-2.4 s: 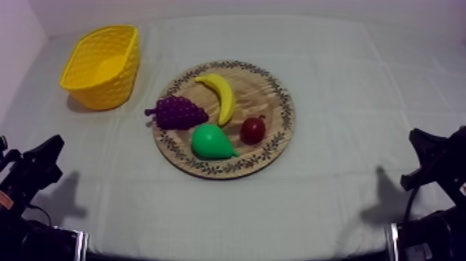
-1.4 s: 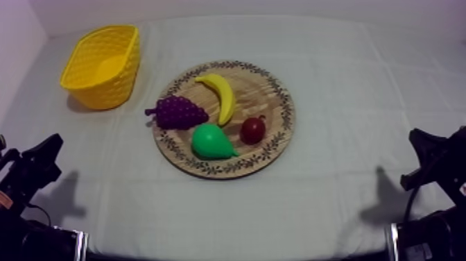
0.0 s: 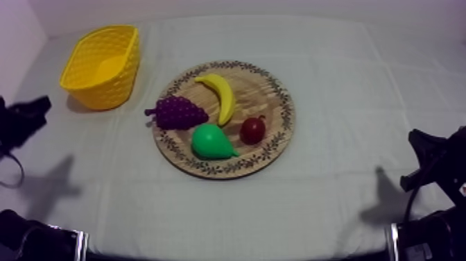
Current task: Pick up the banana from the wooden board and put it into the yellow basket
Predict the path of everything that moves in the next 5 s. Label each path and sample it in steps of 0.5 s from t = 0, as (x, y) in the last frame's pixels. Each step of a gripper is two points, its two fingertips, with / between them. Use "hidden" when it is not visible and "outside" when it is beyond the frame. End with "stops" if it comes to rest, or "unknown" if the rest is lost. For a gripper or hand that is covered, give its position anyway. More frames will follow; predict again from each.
robot's left gripper: (50, 105)/(50, 105) (62, 13)/(62, 13) outside (195, 29)/(195, 29) (206, 54)/(206, 54) (202, 55)/(202, 55) (197, 60)/(204, 58) (183, 72)/(231, 58) (190, 77)/(237, 64) (197, 96)/(240, 85) (209, 100)/(249, 91)

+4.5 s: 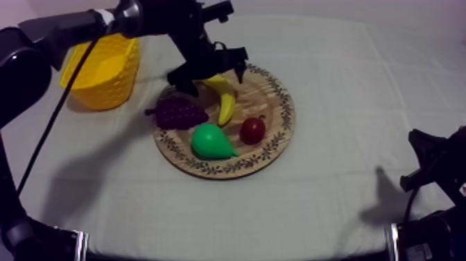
yellow banana: (221, 95) (223, 95) (226, 94) (222, 87) (197, 55) (171, 22) (124, 15) (103, 29) (103, 49) (102, 61) (106, 66)
robot's left gripper: (197, 96)/(240, 85) (209, 100)/(249, 91) (223, 96)/(249, 91) (224, 97)/(239, 94) (218, 74)/(233, 70) (177, 27)/(191, 21) (108, 9)/(121, 1) (100, 34)/(112, 27) (107, 50)/(119, 44) (103, 63)/(114, 58) (108, 66)/(119, 61)

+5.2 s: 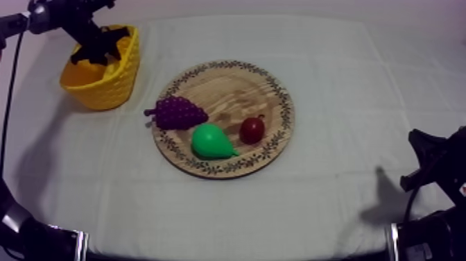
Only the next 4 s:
robot's left gripper: (111, 66)/(124, 61) (111, 67)/(128, 59) (114, 53)/(118, 52) (86, 19)/(87, 18) (23, 22)/(24, 21) (35, 117)/(36, 117) (41, 136)/(41, 136) (42, 139)/(42, 139) (42, 139)/(42, 139)

